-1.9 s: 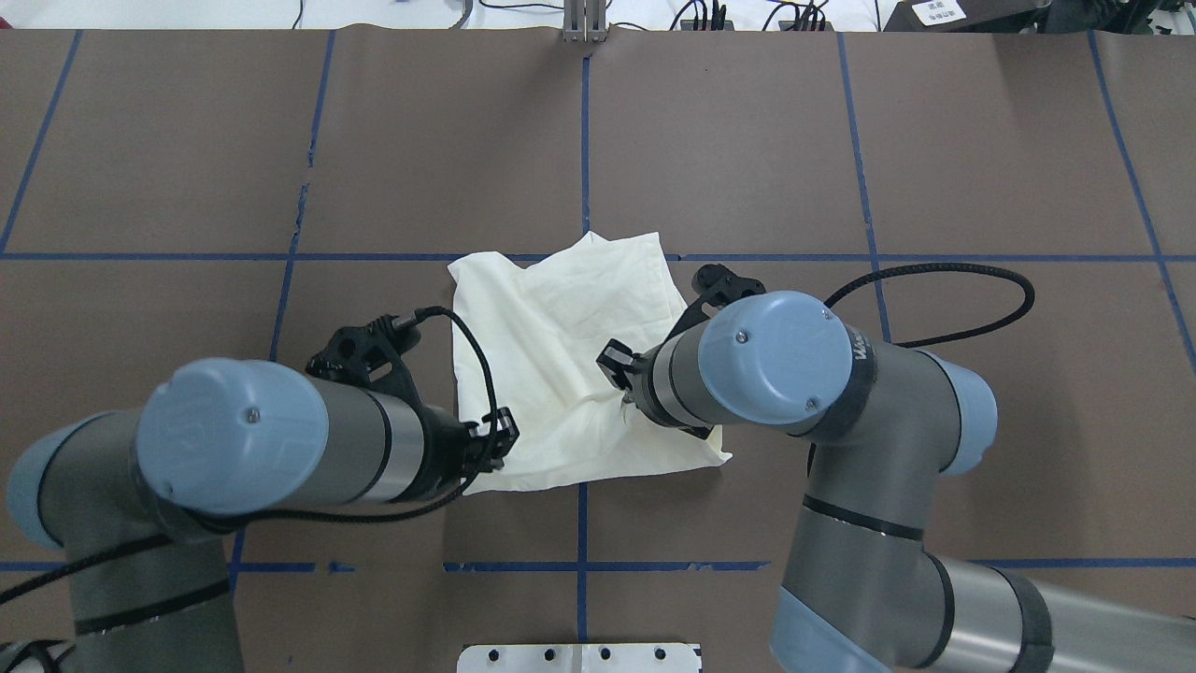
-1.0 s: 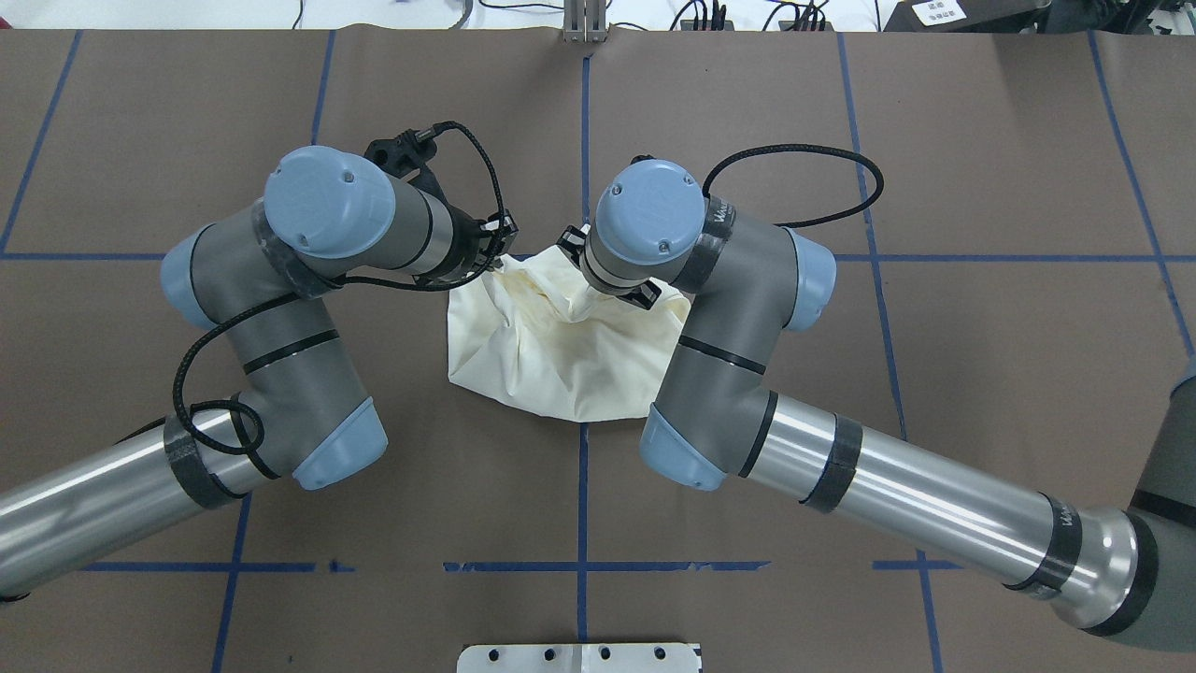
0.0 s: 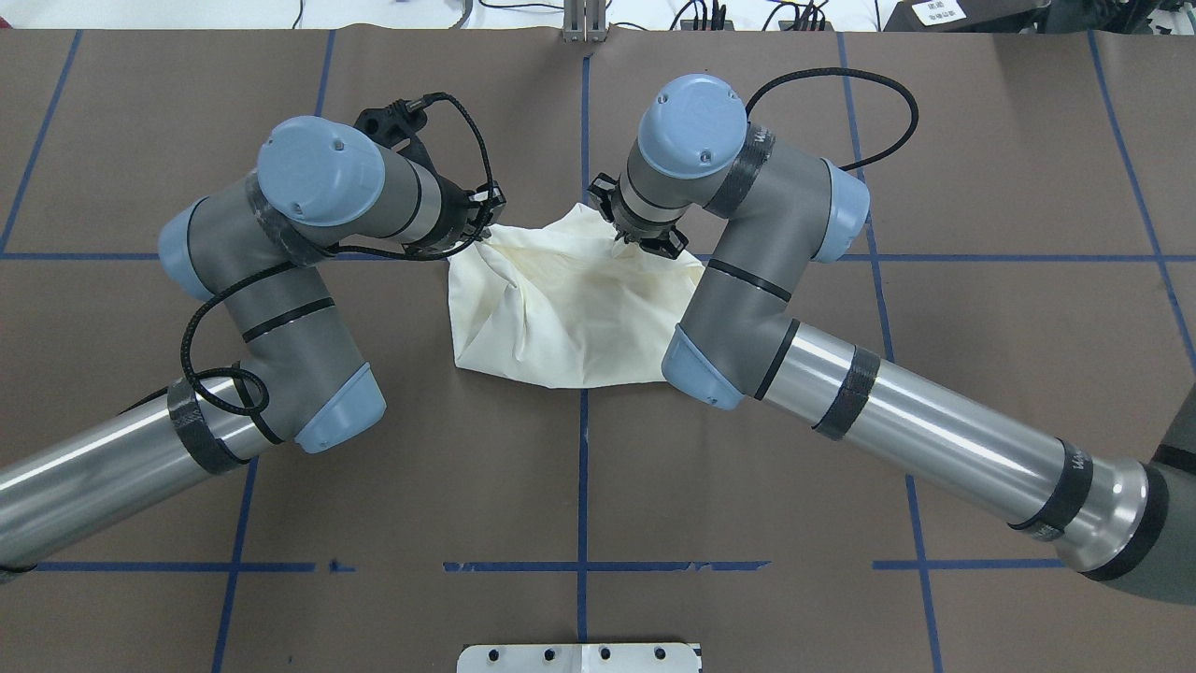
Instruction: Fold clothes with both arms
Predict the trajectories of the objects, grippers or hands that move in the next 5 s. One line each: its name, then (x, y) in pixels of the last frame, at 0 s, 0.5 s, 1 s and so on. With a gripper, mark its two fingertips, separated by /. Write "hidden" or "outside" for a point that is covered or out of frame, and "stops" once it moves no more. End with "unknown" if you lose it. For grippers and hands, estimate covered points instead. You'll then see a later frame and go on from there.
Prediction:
robot's left gripper: (482, 231)/(484, 230) (481, 226)/(486, 224) (429, 203)/(480, 178) (418, 224)/(481, 199) (472, 287)/(533, 269) (481, 313)/(540, 301) (491, 314)/(546, 307) (506, 318)/(561, 313) (510, 342)/(564, 340) (487, 390)/(540, 390) (481, 426)/(533, 430)
robot's right gripper: (623, 237)/(626, 239) (610, 216)/(640, 240) (605, 190)/(661, 231) (593, 216)/(653, 249) (637, 180)/(703, 206) (698, 151)/(766, 176) (708, 144)/(776, 168) (714, 138)/(782, 164) (719, 133)/(787, 158) (729, 126)/(798, 151) (732, 125)/(801, 149)

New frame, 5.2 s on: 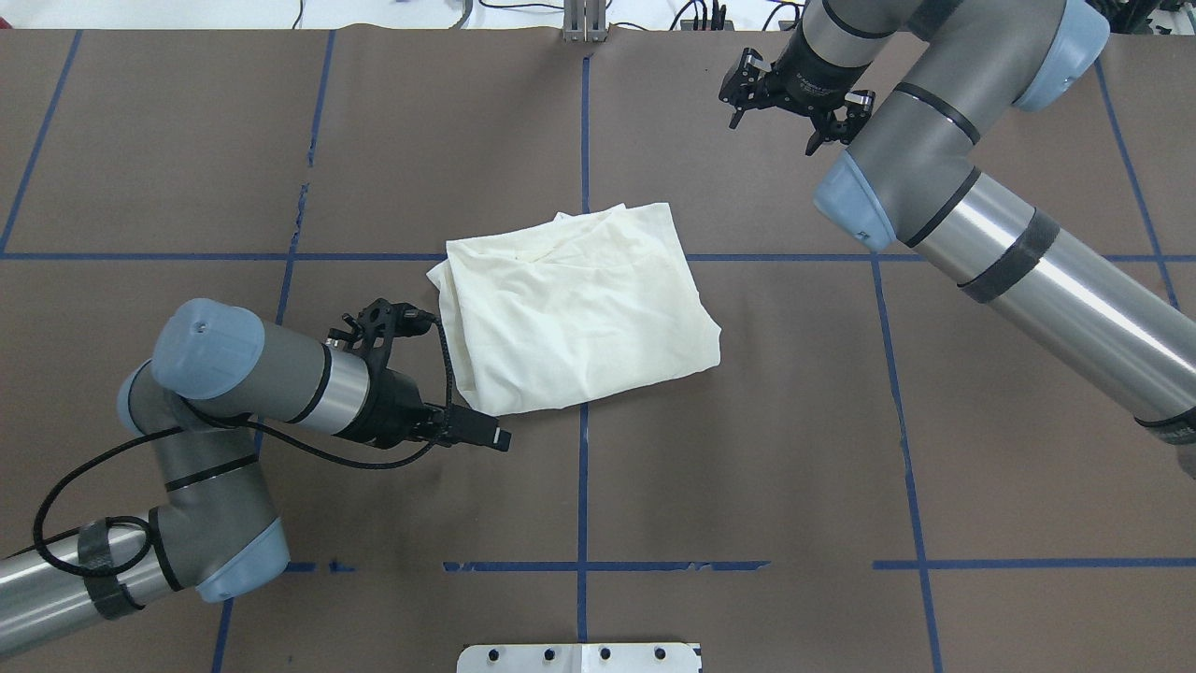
robot's left gripper: (455, 435)/(507, 439) (358, 369)/(407, 372) (179, 244)/(231, 257) outside/(48, 187) outside outside outside outside outside outside outside
robot's right gripper: (737, 125)/(806, 148) (809, 126)/(881, 145) (977, 128)/(1053, 132) (1172, 180)/outside outside outside outside outside outside outside outside

